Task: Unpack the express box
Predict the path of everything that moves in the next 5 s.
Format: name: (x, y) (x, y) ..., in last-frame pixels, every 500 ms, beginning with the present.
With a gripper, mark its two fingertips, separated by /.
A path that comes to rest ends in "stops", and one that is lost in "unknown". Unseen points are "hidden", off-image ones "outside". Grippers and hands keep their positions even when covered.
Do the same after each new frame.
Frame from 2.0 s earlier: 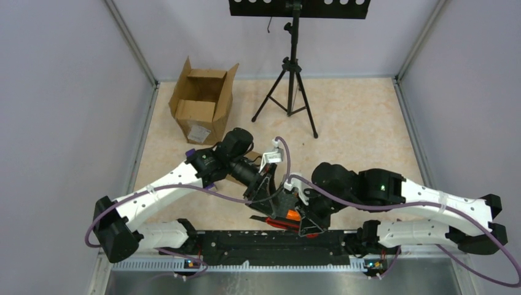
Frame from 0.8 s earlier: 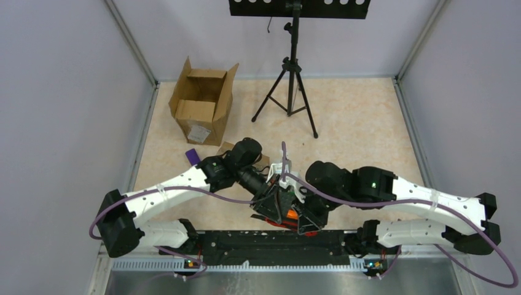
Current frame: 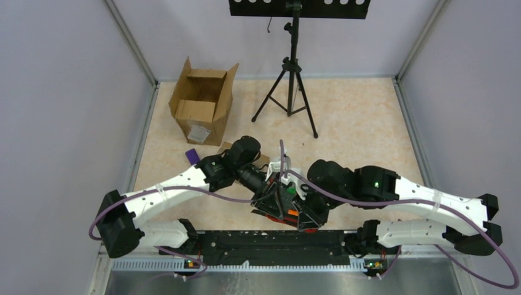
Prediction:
red and black utility knife: (285, 221) (287, 205) (287, 181) (287, 162) (287, 157) (288, 155) (288, 154) (288, 156) (287, 156) (285, 157) (283, 160)
robot's left gripper: (285, 217)/(284, 219) (287, 203)/(286, 204) (285, 178)/(284, 179) (286, 158)/(286, 158) (287, 152)/(287, 152) (288, 151)/(288, 151) (288, 150)/(288, 150) (286, 153)/(286, 153) (284, 158)/(283, 158) stops
robot's right gripper: (298, 224)/(299, 221) (299, 210)/(301, 206) (290, 156)/(301, 150) (302, 136)/(314, 135) (301, 139)/(309, 140) (296, 141)/(300, 142) (296, 141)/(299, 141) (296, 143)/(297, 143) (295, 140)/(296, 140) (290, 143)/(291, 142) (287, 144)/(288, 143)

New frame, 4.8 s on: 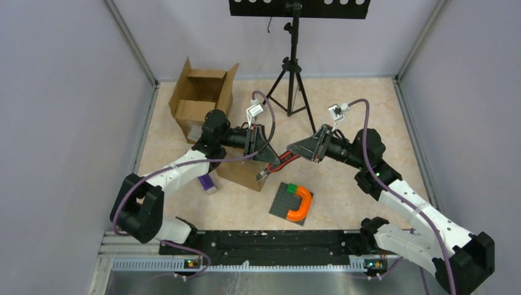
red and black utility knife: (283, 161) (282, 160) (282, 158) (284, 153) (287, 146) (288, 146) (295, 146) (301, 146) (302, 146) (302, 147) (295, 144)
small taped cardboard box: (242, 167) (242, 167) (242, 167) (242, 167) (242, 167) (242, 167) (242, 167) (242, 167) (250, 170) (259, 172) (262, 173)
robot's left gripper: (281, 160)/(280, 161) (280, 160)/(279, 161) (279, 161)/(278, 162) (282, 158)/(281, 158) (284, 152)/(284, 153) (284, 152)/(284, 152) (265, 135)/(273, 135) (209, 148)/(227, 140) (219, 157)/(237, 147) (237, 163)/(255, 154) (225, 153)/(245, 144)
robot's right gripper: (288, 145)/(289, 145) (286, 143)/(287, 143) (286, 142)/(287, 141) (280, 145)/(285, 140) (280, 138)/(284, 135) (280, 137)/(281, 136) (289, 138)/(291, 137) stops

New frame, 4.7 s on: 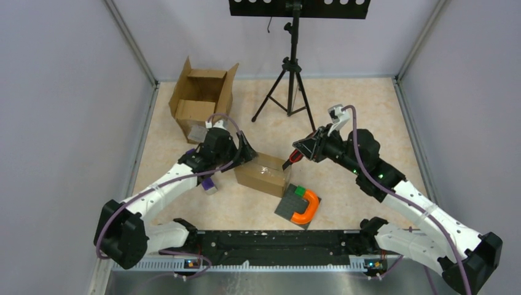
red and black utility knife: (302, 149) (291, 141) (279, 133) (280, 129) (281, 125) (284, 134) (286, 146) (277, 141) (265, 136) (261, 140) (258, 143)
robot's left gripper: (238, 162)/(256, 154) (223, 158)/(242, 149) (231, 166)/(247, 159) (244, 163)/(257, 158) (238, 167)/(249, 162) (239, 173)/(249, 167) (237, 170)/(248, 165) (240, 164)/(251, 158) stops
robot's right gripper: (295, 142)/(297, 141) (286, 136)/(288, 134) (271, 124)/(274, 123) (276, 121)/(279, 119) (269, 118)/(272, 116) (281, 129)/(284, 128) (279, 142)/(282, 140) (277, 133)/(280, 131) (256, 130)/(258, 127) (247, 133)/(249, 130) (247, 138)/(249, 135)

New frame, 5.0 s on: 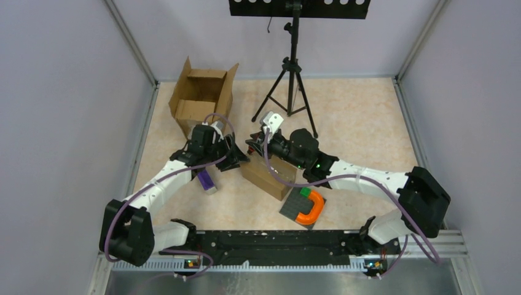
red and black utility knife: (257, 143) (258, 145) (259, 146) (261, 147) (268, 151) (276, 156) (281, 160) stops
robot's left gripper: (240, 164)/(248, 159) (240, 164)/(248, 160) (240, 164)/(248, 160) (242, 164)/(248, 159) (242, 163)/(247, 159) (242, 163)/(246, 159) (237, 156)/(241, 152) (247, 141)/(254, 137) (260, 146)/(265, 140) stops
robot's right gripper: (247, 139)/(249, 136) (248, 139)/(250, 136) (249, 139)/(251, 137) (253, 142)/(255, 139) (257, 145)/(259, 143) (267, 153)/(270, 150) (271, 152)/(273, 150) (267, 151)/(269, 149) (268, 152)/(271, 150) (275, 155)/(278, 153) (280, 158)/(282, 156)

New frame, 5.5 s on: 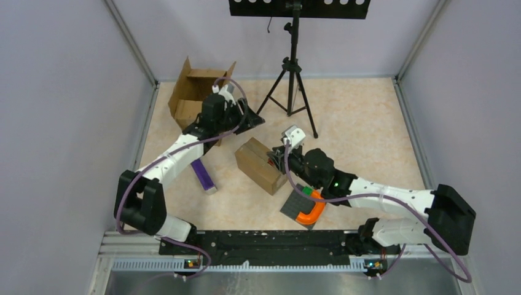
red and black utility knife: (278, 159) (279, 159) (280, 158) (282, 159) (284, 161) (285, 162) (286, 164) (292, 168) (290, 163) (281, 154) (281, 153)
small taped cardboard box: (262, 165) (262, 166) (263, 167) (264, 168) (265, 169) (267, 171) (268, 171) (274, 175) (275, 170) (269, 165) (267, 164)
large open cardboard box: (202, 103) (201, 102) (199, 102) (199, 102) (199, 102) (199, 102) (197, 101) (193, 98) stops
grey plate with orange curve and green block: (304, 206) (304, 206) (304, 206) (304, 206) (304, 206) (304, 206) (304, 206) (310, 207) (315, 208) stops
robot's left gripper: (256, 125)/(264, 120) (262, 144)/(270, 138) (262, 144)/(269, 138) (262, 144)/(270, 139) (263, 145)/(269, 140) (263, 146)/(269, 143) (262, 146)/(267, 142) (255, 147)/(260, 143) (250, 134)/(260, 129) (262, 135)/(272, 129) (266, 144)/(274, 137)
robot's right gripper: (269, 150)/(271, 148) (267, 147)/(269, 145) (271, 149)/(274, 147) (274, 151)/(277, 149) (276, 153)/(278, 151) (278, 156)/(281, 154) (277, 157)/(279, 155) (284, 160)/(287, 158) (284, 160)/(287, 158) (270, 145)/(273, 143) (273, 145)/(276, 143)

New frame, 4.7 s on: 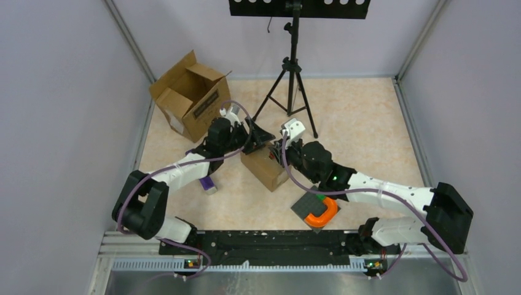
red and black utility knife: (278, 152) (282, 153) (285, 155) (289, 157) (292, 158) (294, 159) (291, 161) (294, 162) (297, 165) (300, 167) (306, 170)
small taped cardboard box: (267, 164) (268, 164) (269, 165) (271, 166) (272, 166) (273, 166) (274, 165) (275, 165) (276, 166) (277, 168) (281, 169)
robot's right gripper: (270, 144)/(273, 142) (275, 146)/(278, 144) (278, 148)/(280, 146) (282, 149)/(285, 147) (285, 150)/(288, 148) (287, 152)/(290, 150) (284, 154)/(287, 152) (288, 156)/(291, 154) (288, 158)/(291, 156) (293, 160)/(296, 159) (300, 164)/(303, 162)

